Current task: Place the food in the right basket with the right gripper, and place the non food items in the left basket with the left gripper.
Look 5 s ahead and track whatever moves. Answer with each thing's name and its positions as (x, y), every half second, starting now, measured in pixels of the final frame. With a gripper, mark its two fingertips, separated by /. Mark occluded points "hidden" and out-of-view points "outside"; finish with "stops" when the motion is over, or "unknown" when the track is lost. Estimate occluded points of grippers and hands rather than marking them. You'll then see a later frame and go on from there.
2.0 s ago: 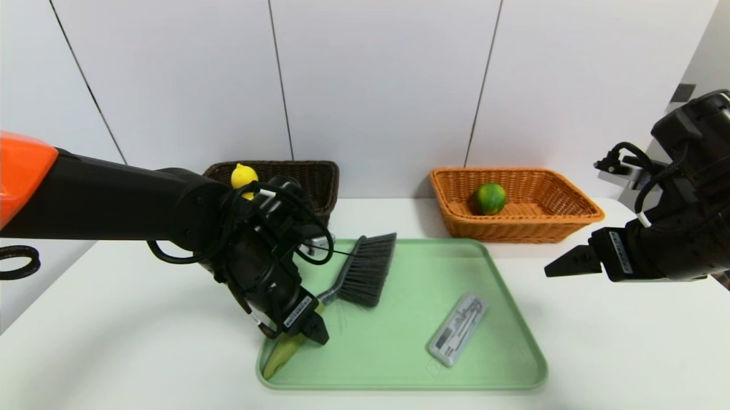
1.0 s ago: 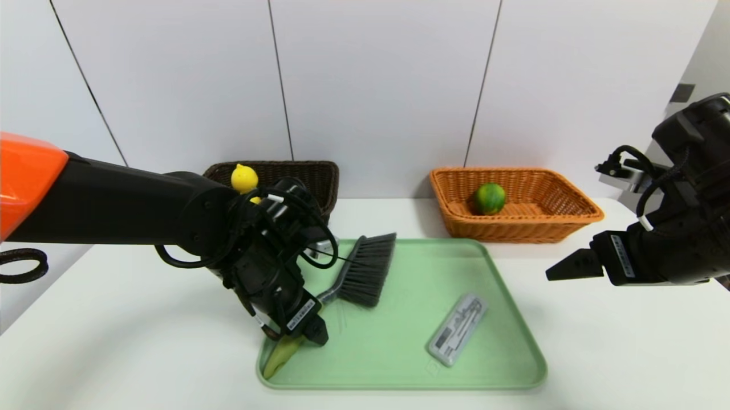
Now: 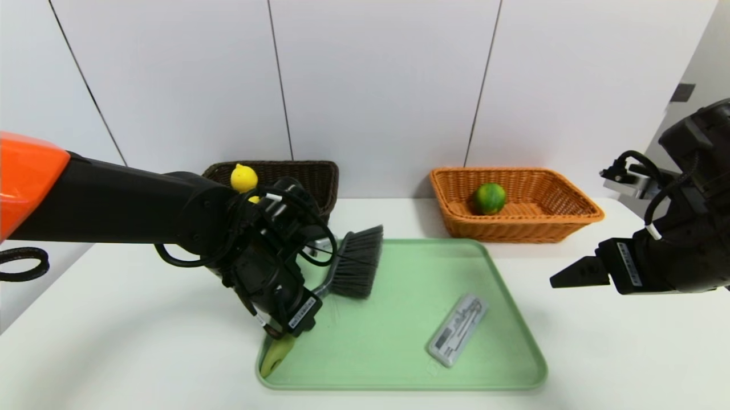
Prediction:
green-handled brush: (326, 292) (331, 287) (337, 277) (339, 269) (337, 264) (328, 249) (306, 214) (274, 174) (253, 156) (256, 165) (258, 180)
robot's left gripper: (296, 317)/(306, 325) (301, 310)/(311, 319) (314, 293)/(325, 301) (314, 282)/(325, 290) (312, 268)/(323, 276) (302, 252)/(315, 260) (287, 227)/(300, 234) (245, 173)/(260, 178) (223, 159)/(237, 163) (234, 168)/(246, 171) (236, 181)/(247, 183)
robot's right gripper: (556, 286)/(618, 284) (558, 288)/(620, 285) (558, 292)/(620, 289) (559, 292)/(621, 289) (561, 292)/(624, 290) (564, 295)/(627, 292) (567, 297)/(631, 295) (575, 305)/(639, 302) (578, 307)/(643, 305) (582, 316)/(648, 314) (584, 315)/(650, 314)

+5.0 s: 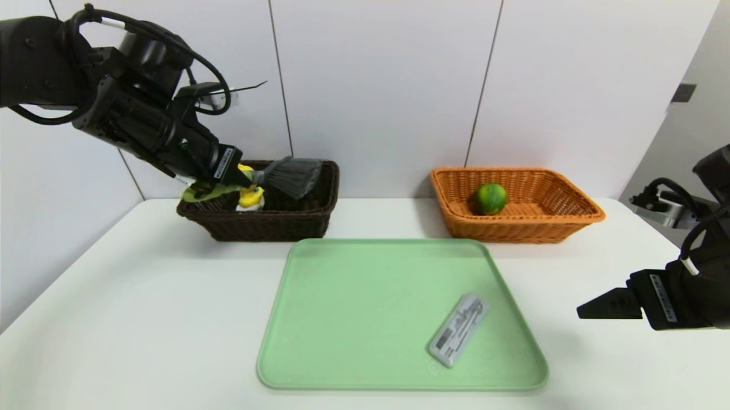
green-handled brush: (258, 180) (261, 185) (262, 191) (264, 197) (263, 202) (258, 202) (258, 202) (258, 202) hidden hidden (258, 202)
robot's left gripper: (236, 181)/(247, 183) (241, 186)/(252, 188) (240, 189)/(251, 191) (243, 196)/(254, 198) (237, 193)/(261, 197) (229, 165)/(269, 173) (298, 178)/(352, 195) (385, 233)/(451, 266) (429, 267)/(492, 310) (431, 279)/(491, 321) (435, 291)/(496, 332)
robot's right gripper: (584, 315)/(650, 314) (587, 316)/(653, 314) (589, 315)/(655, 313) (589, 315)/(655, 313) (589, 315)/(655, 313) (590, 316)/(656, 314) (591, 316)/(660, 318) (607, 314)/(679, 322) (616, 309)/(690, 322) stops

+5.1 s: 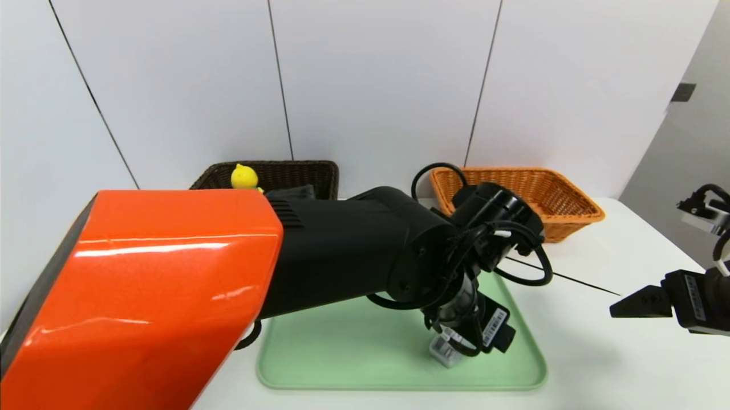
flat grey plastic case: (457, 329) (457, 329) (457, 329) (457, 329) (457, 329) (457, 329) (454, 319) (446, 299) (407, 249) (345, 192) (303, 167)
robot's left gripper: (436, 293)/(497, 334) (437, 301)/(496, 343) (438, 304)/(495, 346) (438, 307)/(494, 348) (438, 307)/(494, 348) (451, 316)/(478, 335) (453, 314)/(470, 326) (446, 287)/(464, 298) (421, 244)/(440, 252) (329, 173)/(345, 177) (300, 155)/(314, 158)

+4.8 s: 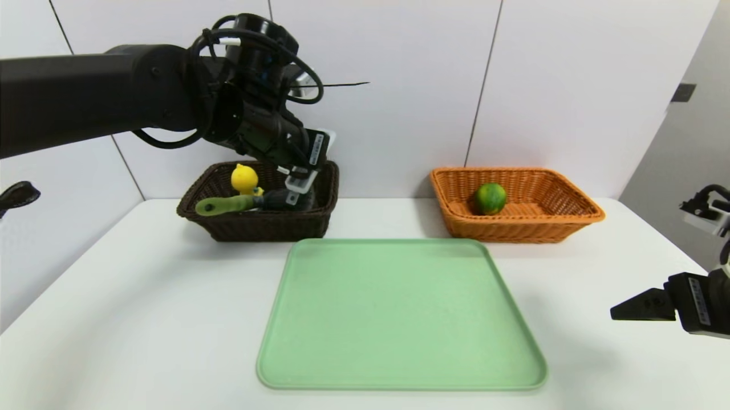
flat grey plastic case: (308, 164) (297, 172) (295, 181) (296, 198) stops
robot's left gripper: (307, 155)/(322, 158) (294, 160)/(307, 164) (292, 172)/(304, 176) (287, 174)/(310, 181) (269, 153)/(306, 162) (192, 166)/(253, 174) (1, 268)/(82, 291) outside outside outside outside
robot's right gripper: (616, 317)/(689, 329) (616, 322)/(690, 334) (617, 322)/(690, 334) (616, 321)/(690, 333) (617, 315)/(690, 327) (620, 280)/(683, 286) (626, 266)/(674, 242) (698, 339)/outside outside outside outside

